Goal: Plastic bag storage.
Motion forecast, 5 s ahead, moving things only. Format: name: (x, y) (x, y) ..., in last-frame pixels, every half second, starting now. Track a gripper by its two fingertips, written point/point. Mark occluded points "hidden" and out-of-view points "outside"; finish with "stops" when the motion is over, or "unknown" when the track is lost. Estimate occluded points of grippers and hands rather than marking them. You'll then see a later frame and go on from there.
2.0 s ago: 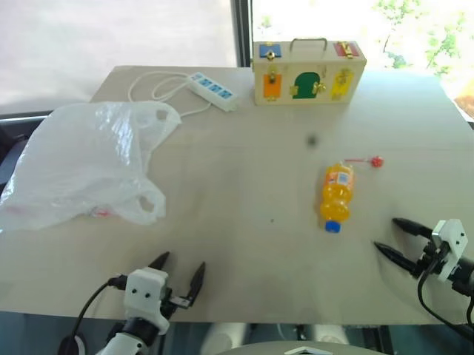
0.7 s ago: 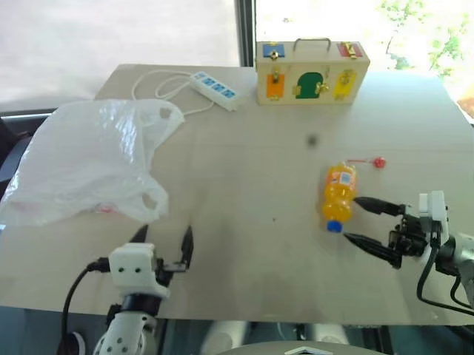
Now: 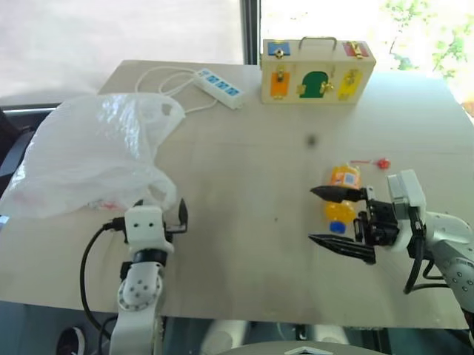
white plastic bag: (91, 155) (92, 153) (93, 89) (169, 62) (236, 130) (229, 149) (224, 150) (222, 150) (221, 150) (221, 147) (222, 145)
orange soda bottle: (343, 197) (344, 196) (343, 194) (335, 190) (328, 188) (317, 183) (317, 168) (338, 143) (333, 117) (293, 125) (252, 132)
red lollipop: (376, 163) (377, 163) (375, 161) (366, 157) (362, 156) (367, 158) (367, 158) hidden hidden hidden (364, 155)
left gripper: (142, 200)/(182, 198) (153, 191)/(160, 190) (141, 13)/(147, 12) (260, 27)/(265, 28) (218, 150)/(223, 152) (192, 196)/(196, 197) (192, 205)/(196, 207) (195, 201)/(198, 202) (199, 198)/(203, 200) (210, 207)/(214, 208) (221, 215)/(225, 216)
right gripper: (308, 236)/(310, 190) (305, 229)/(309, 186) (300, 222)/(306, 184) (309, 208)/(322, 178) (320, 199)/(340, 178) (307, 202)/(329, 186) (300, 188)/(323, 177) (318, 162)/(343, 152) (313, 142)/(345, 133) (276, 147)/(302, 135) (239, 152)/(260, 137)

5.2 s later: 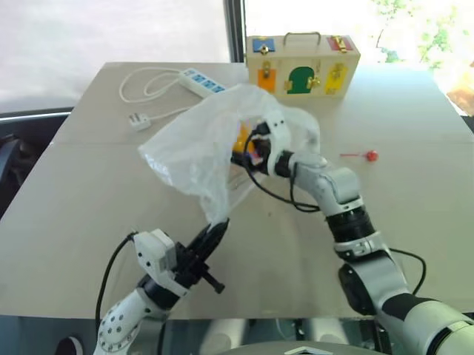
white plastic bag: (222, 144) (223, 145) (225, 146) (225, 147) (223, 147) (223, 147) (222, 146) (221, 146) (223, 146) (224, 146) (233, 127)
red lollipop: (364, 155) (363, 154) (363, 152) (363, 152) (354, 158) (338, 153) (300, 151) (252, 174) hidden hidden hidden
left gripper: (225, 218)/(229, 220) (224, 212)/(228, 213) (224, 209)/(228, 211) (225, 207)/(228, 209) (225, 209)/(229, 210) (224, 208)/(228, 209) (224, 203)/(227, 205) (224, 204)/(228, 205) (226, 205)/(230, 207) (230, 202)/(233, 205) (215, 155)/(219, 157)
right gripper: (224, 154)/(243, 138) (263, 147)/(284, 134) (314, 148)/(333, 137) (354, 150)/(369, 141) (349, 156)/(356, 154) (341, 153)/(345, 148) (303, 150)/(306, 145) (253, 181)/(261, 169) (263, 183)/(277, 164) (286, 167)/(305, 149) (306, 127)/(323, 112)

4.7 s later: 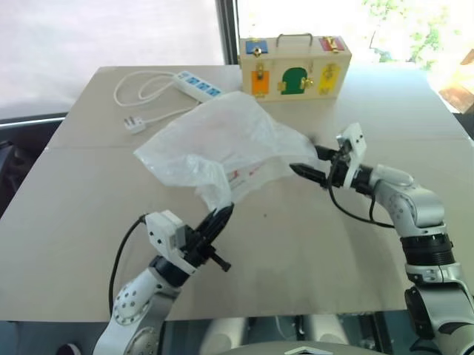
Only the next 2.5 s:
white plastic bag: (225, 146) (239, 114) (252, 82) (267, 66) (269, 73) (273, 75)
left gripper: (230, 202)/(234, 204) (204, 124)/(208, 126) (179, 47)/(182, 47) (169, 28)/(175, 29) (169, 165)/(190, 173) (166, 229)/(193, 239)
right gripper: (289, 165)/(310, 146) (317, 101)/(332, 90) (346, 38)/(354, 34) (362, 27)/(368, 26) (334, 163)/(345, 153) (323, 221)/(338, 206)

